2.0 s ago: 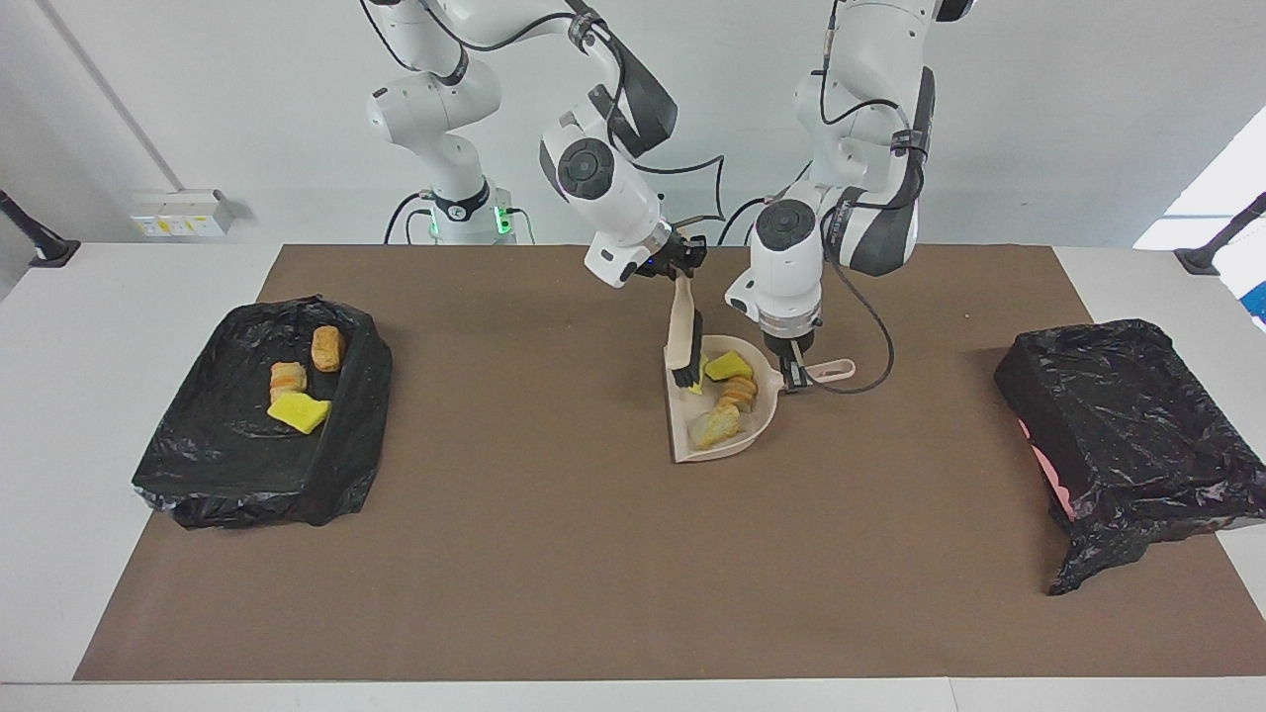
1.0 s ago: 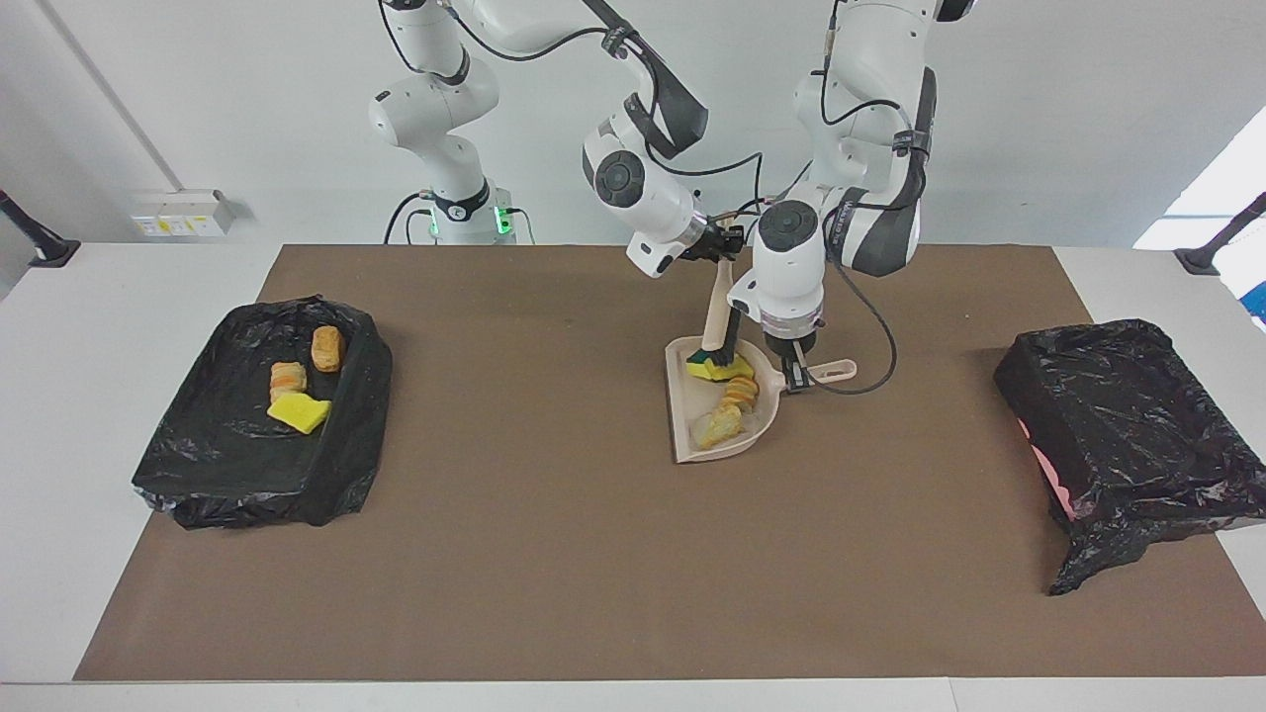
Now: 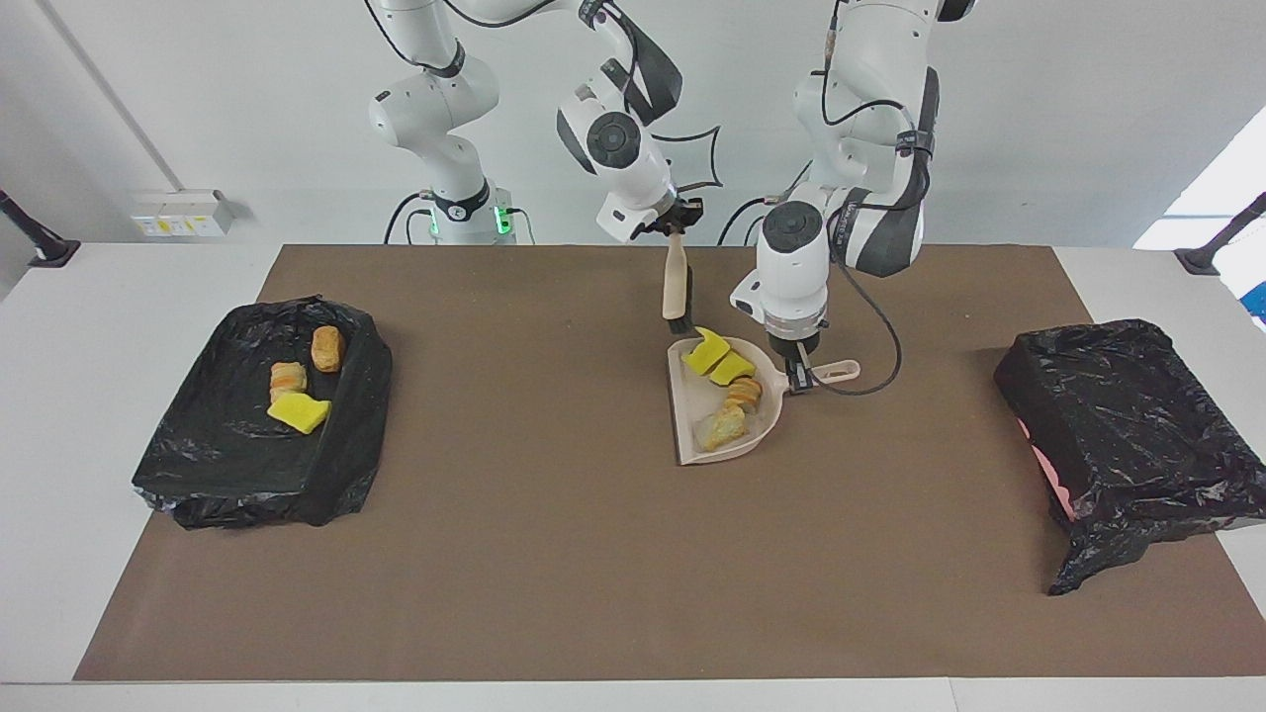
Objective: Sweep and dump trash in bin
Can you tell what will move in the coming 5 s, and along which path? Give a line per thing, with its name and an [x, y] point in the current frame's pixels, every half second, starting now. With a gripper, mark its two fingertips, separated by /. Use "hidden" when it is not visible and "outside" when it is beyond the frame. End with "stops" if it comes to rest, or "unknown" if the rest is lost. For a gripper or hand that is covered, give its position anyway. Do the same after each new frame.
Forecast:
beige hand brush with black bristles: [677, 275] [625, 265] [631, 273] [629, 277] stops
beige dustpan: [742, 398] [773, 406] [825, 408] [966, 384] [1084, 367] [1170, 365] [1211, 378] [1225, 387] [1227, 373] [1219, 357] [1140, 388]
larger yellow sponge piece: [706, 350] [717, 358] [765, 358] [896, 335] [1008, 324] [1099, 321] [1144, 337] [1152, 349] [1109, 355] [1087, 353] [1083, 355]
smaller yellow sponge piece: [730, 368] [759, 374] [811, 374] [945, 350] [1056, 331] [1148, 327] [1201, 343] [1209, 351] [1141, 365] [1090, 374] [1090, 374]
small striped croissant: [742, 396] [771, 402] [825, 404] [965, 380] [1084, 361] [1178, 357] [1227, 368] [1235, 377] [1171, 388] [1122, 392] [1122, 392]
pale bread piece: [722, 427] [751, 435] [806, 437] [960, 411] [1094, 391] [1186, 388] [1223, 406] [1226, 419] [1164, 434] [1118, 411] [1118, 411]
robot's left gripper: [792, 379]/[796, 393] [821, 385]/[826, 400] [885, 390]/[891, 405] [1039, 354]/[1050, 370] [1152, 318]/[1169, 332] [1249, 313]/outside outside outside outside outside [1239, 326]/[1257, 343]
robot's right gripper: [666, 231]/[679, 229] [621, 229]/[633, 228] [623, 247]/[635, 246] [626, 245]/[638, 245] [620, 251]/[632, 251] [623, 254]/[641, 254] [615, 261]/[661, 260] [581, 311]/[633, 312] [459, 343]/[519, 347] [331, 283]/[397, 288] [320, 288]/[388, 292]

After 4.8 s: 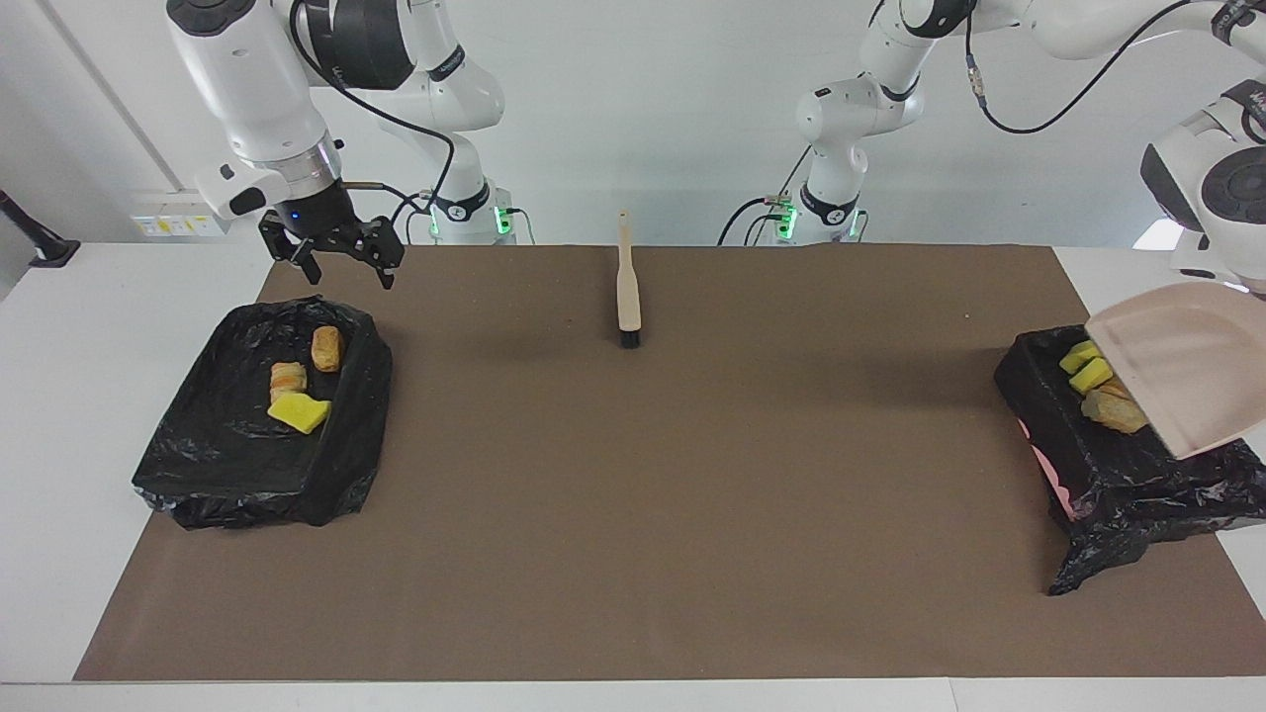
beige dustpan: [1193, 364] [1038, 432] [906, 463] [787, 478] [715, 487] [676, 500] [665, 499] stops
robot's left gripper: outside [1107, 374]/[1125, 389] [944, 411]/[963, 423] [803, 401]/[822, 409] [707, 416]/[727, 417] [652, 444]/[671, 443] [648, 440]/[666, 440] [644, 440]/[668, 440] [637, 437]/[673, 437] [714, 398]/[775, 397] [850, 311]/[919, 312]

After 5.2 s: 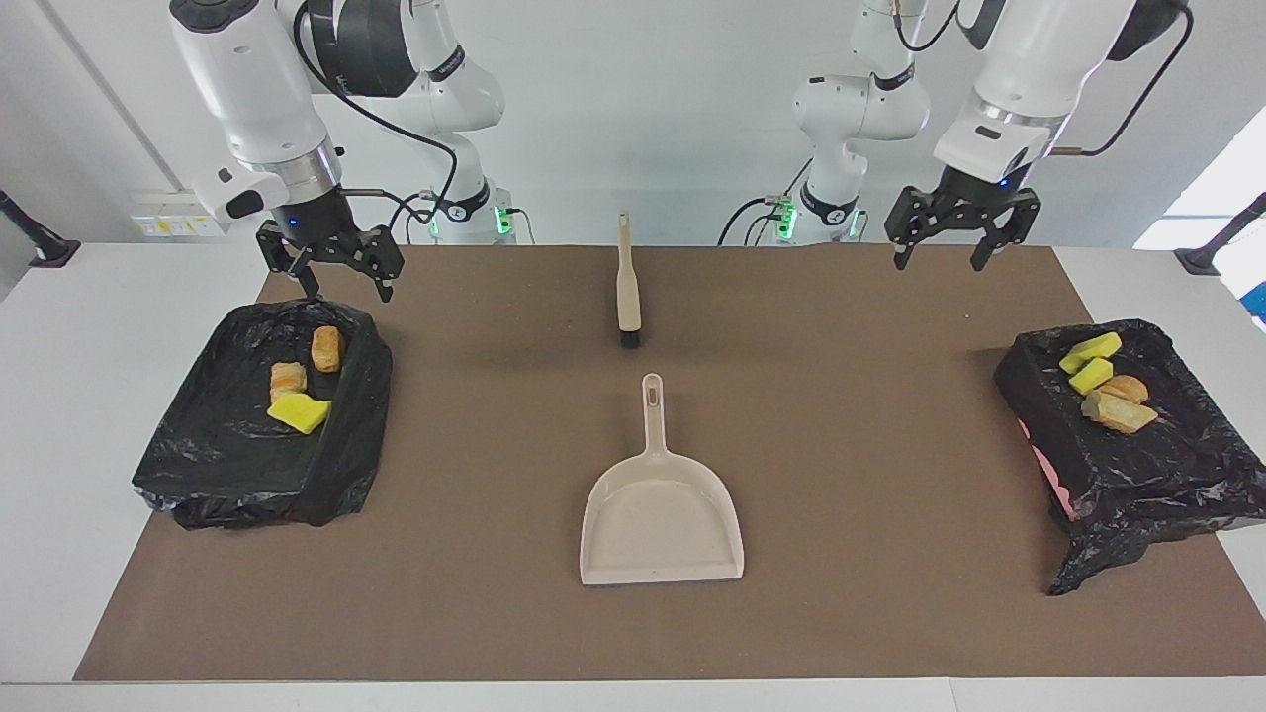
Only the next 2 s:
robot's left gripper: [905, 263]/[976, 264] [962, 229]/[1037, 232] stops
robot's right gripper: [317, 293]/[385, 297] [317, 293]/[385, 297] [322, 283]/[388, 287] [305, 264]/[373, 269] [302, 258]/[371, 264]

